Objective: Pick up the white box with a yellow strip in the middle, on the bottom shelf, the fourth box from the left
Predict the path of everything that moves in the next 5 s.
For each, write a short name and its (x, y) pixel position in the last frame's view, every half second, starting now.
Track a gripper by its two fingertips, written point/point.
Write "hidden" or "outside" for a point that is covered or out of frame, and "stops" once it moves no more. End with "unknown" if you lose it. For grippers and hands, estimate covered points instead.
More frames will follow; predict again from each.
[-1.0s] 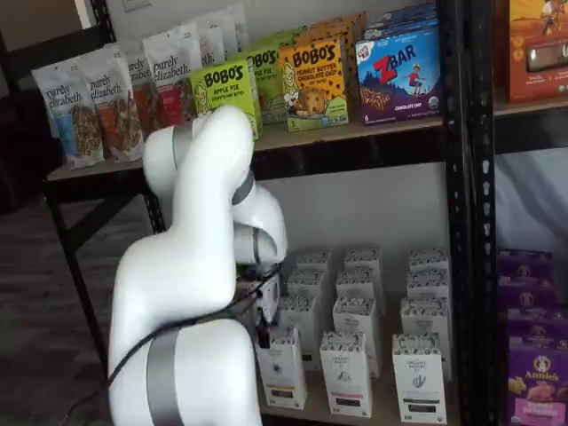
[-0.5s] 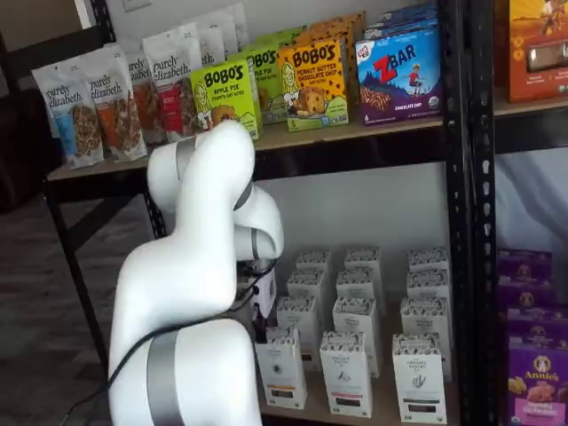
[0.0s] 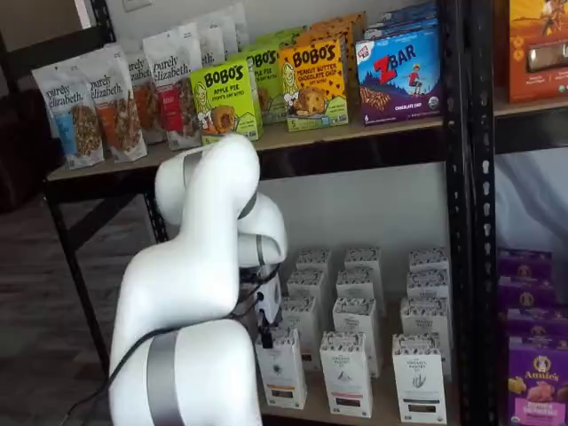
white box with yellow strip: (281, 368) (281, 368) (281, 368) (281, 368) (281, 368) (281, 368) (281, 368) (278, 368) (274, 369) (272, 372) (269, 374)
gripper: (268, 338)/(276, 315) (272, 340)/(280, 316) (274, 342)/(282, 319) (275, 346)/(283, 323) (275, 351)/(283, 328) (274, 350)/(280, 332) (273, 348)/(278, 334) (271, 348)/(275, 336) (267, 348)/(271, 335) (265, 349)/(269, 336) (260, 351)/(265, 338)

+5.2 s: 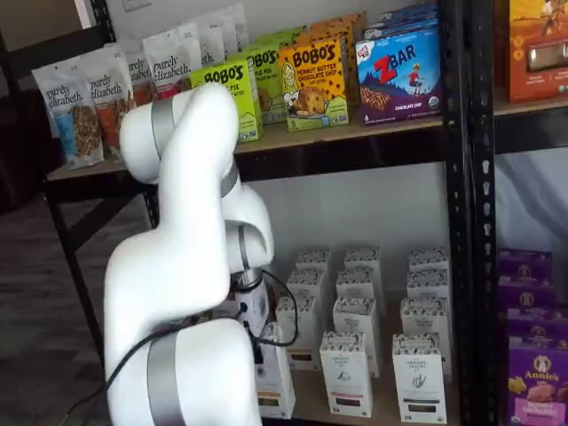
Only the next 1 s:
white box with yellow strip: (268, 375) (258, 379) (249, 381)
gripper: (258, 352)/(263, 338) (247, 353)/(253, 338) (234, 354)/(241, 338)

